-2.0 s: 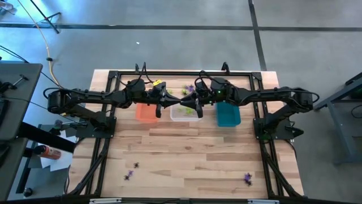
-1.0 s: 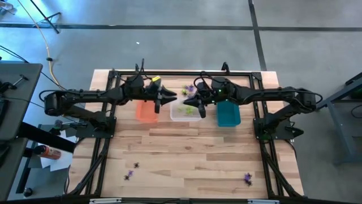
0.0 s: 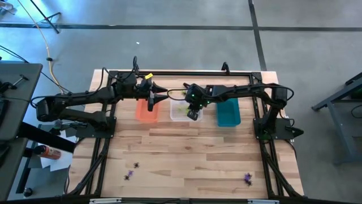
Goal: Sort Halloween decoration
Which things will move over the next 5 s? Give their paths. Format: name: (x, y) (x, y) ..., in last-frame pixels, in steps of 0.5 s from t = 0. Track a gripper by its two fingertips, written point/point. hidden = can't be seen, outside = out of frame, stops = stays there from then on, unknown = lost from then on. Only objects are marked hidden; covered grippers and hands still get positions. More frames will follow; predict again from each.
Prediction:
robot's left gripper: (168, 91)/(169, 97) (166, 92)/(167, 97) (162, 89)/(163, 94) (163, 84)/(164, 89) (164, 85)/(165, 90) (165, 86)/(167, 91) (169, 83)/(172, 86) (170, 88)/(172, 91) (169, 90)/(171, 93) (169, 80)/(169, 80) (176, 77)/(176, 77)
robot's right gripper: (189, 108)/(189, 108) (188, 110)/(190, 107) (189, 106)/(190, 101) (199, 101)/(200, 95) (202, 99)/(205, 95) (202, 105)/(205, 100) (208, 109)/(211, 106) (202, 113)/(205, 110) (202, 111)/(205, 108) (200, 110)/(204, 107) (199, 109)/(202, 106)

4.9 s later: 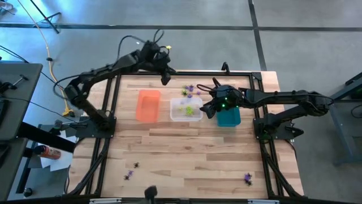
green toy spider: hidden (175, 99) (176, 100) (177, 101) hidden hidden (182, 110) stops
robot's left gripper: (176, 73)/(176, 73) (173, 96)/(173, 96) (175, 101)/(175, 101) (175, 102)/(175, 102) (179, 104)/(179, 104) (182, 108)/(182, 108) (183, 107)/(184, 109) (180, 88)/(182, 95) (177, 81)/(180, 85) (181, 90)/(182, 90) (182, 92)/(182, 92)
robot's right gripper: (200, 109)/(203, 106) (196, 109)/(198, 105) (198, 106)/(199, 101) (198, 104)/(199, 99) (200, 100)/(202, 95) (201, 102)/(203, 97) (201, 102)/(203, 97) (201, 101)/(203, 96) (201, 99)/(203, 95) (201, 96)/(204, 93) (202, 93)/(205, 90)

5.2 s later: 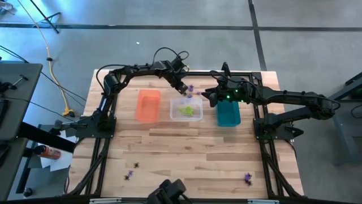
robot's left gripper: (183, 90)/(183, 90) (182, 91)/(182, 91) (179, 87)/(179, 87) (183, 90)/(183, 90) (180, 88)/(180, 88) (171, 91)/(171, 91) (166, 90)/(166, 90) (169, 87)/(170, 87) (168, 86)/(172, 91) (168, 89)/(170, 92) (168, 81)/(168, 81)

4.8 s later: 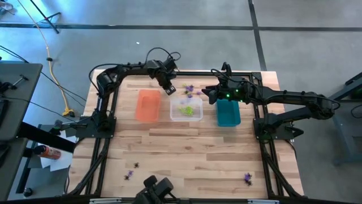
green toy spider: hidden hidden (183, 96) (184, 103) (185, 105) (188, 105) hidden hidden hidden hidden (188, 109)
robot's left gripper: (168, 87)/(168, 87) (173, 76)/(173, 76) (181, 93)/(181, 93) (184, 105)/(184, 105) (184, 105)/(184, 105) (188, 101)/(188, 101) (190, 108)/(190, 108) (189, 108)/(189, 108) (186, 88)/(187, 94) (173, 81)/(176, 86) (159, 64)/(162, 69)
robot's right gripper: (202, 90)/(206, 88) (202, 90)/(206, 87) (199, 95)/(201, 91) (199, 101)/(199, 95) (200, 101)/(200, 96) (206, 96)/(207, 90) (208, 95)/(209, 90) (207, 96)/(209, 90) (206, 96)/(207, 90) (206, 96)/(207, 90) (190, 87)/(195, 85)

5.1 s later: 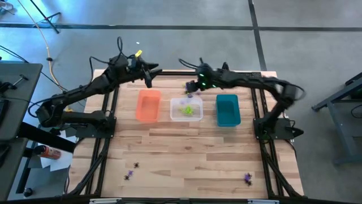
green toy spider: (188, 92) hidden hidden hidden hidden hidden (203, 95) (203, 102) (197, 100) hidden hidden
robot's left gripper: (159, 66)/(162, 70) (155, 64)/(158, 68) (154, 63)/(157, 67) (153, 64)/(157, 68) (153, 64)/(157, 68) (155, 62)/(158, 67) (169, 76)/(170, 80) (172, 82)/(173, 87) (165, 75)/(167, 81) (158, 69)/(160, 75) (159, 69)/(160, 75)
robot's right gripper: (189, 87)/(193, 86) (184, 93)/(190, 92) (186, 95)/(191, 94) (189, 93)/(190, 93) (188, 89)/(188, 89) (193, 85)/(193, 85) (205, 96)/(205, 96) (205, 103)/(205, 103) (197, 102)/(197, 102) (195, 107)/(195, 107) (194, 108)/(195, 105)

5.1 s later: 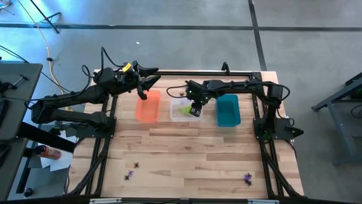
green toy spider: (184, 86) (184, 86) (184, 86) (184, 86) (184, 86) (181, 85) (177, 85) (174, 85) (174, 85) (174, 85) hidden
robot's left gripper: (159, 69)/(160, 75) (162, 70)/(164, 76) (178, 72)/(182, 75) (181, 85)/(182, 86) (183, 82)/(183, 82) (184, 84)/(184, 84) (181, 87)/(181, 87) (169, 83)/(169, 83) (172, 76)/(172, 76) (173, 81)/(173, 81) (175, 83)/(175, 83)
robot's right gripper: (193, 107)/(195, 104) (199, 94)/(202, 87) (211, 95)/(215, 91) (213, 98)/(214, 98) (213, 96)/(213, 96) (213, 96)/(213, 96) (214, 95)/(214, 95) stops

